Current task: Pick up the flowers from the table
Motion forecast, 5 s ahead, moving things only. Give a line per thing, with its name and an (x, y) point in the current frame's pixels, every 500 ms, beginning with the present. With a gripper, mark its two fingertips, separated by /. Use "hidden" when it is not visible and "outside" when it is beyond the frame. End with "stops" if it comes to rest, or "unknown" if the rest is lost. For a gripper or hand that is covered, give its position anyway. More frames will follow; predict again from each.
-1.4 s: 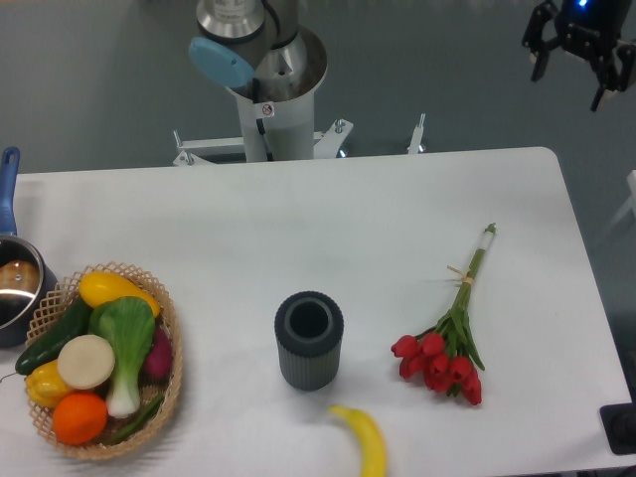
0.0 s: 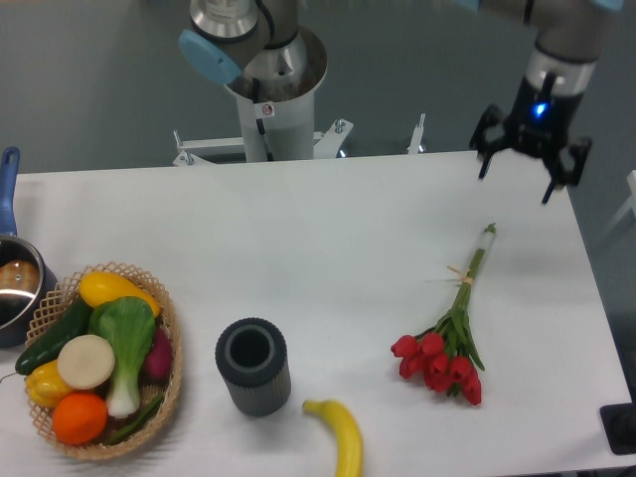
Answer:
gripper: (543, 197)/(485, 175) (514, 255)/(461, 231) (503, 281)/(452, 257) (504, 293)/(456, 268) (495, 301)/(449, 275) (486, 310)/(440, 283) (484, 313)/(440, 286) (478, 311)/(442, 289) (471, 309)/(449, 296) (468, 309)/(452, 299) (474, 308)/(460, 300)

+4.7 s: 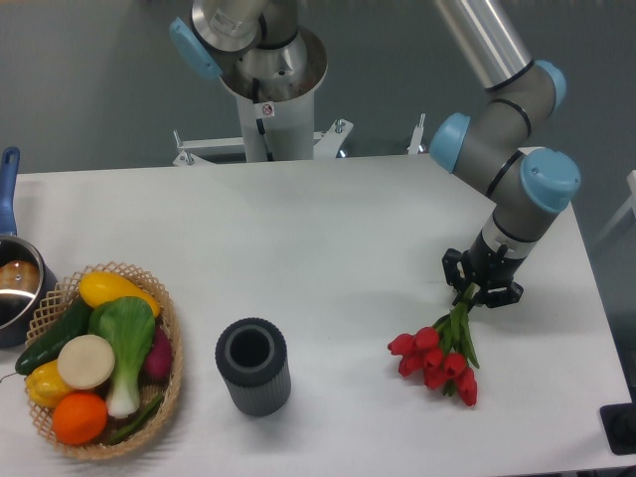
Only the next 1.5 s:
bunch of red tulips: (450, 332) (457, 330) (464, 324) (469, 318)
gripper: (469, 308)/(455, 300) (477, 305)/(464, 298) (482, 304)/(468, 297) (485, 297)/(468, 290)

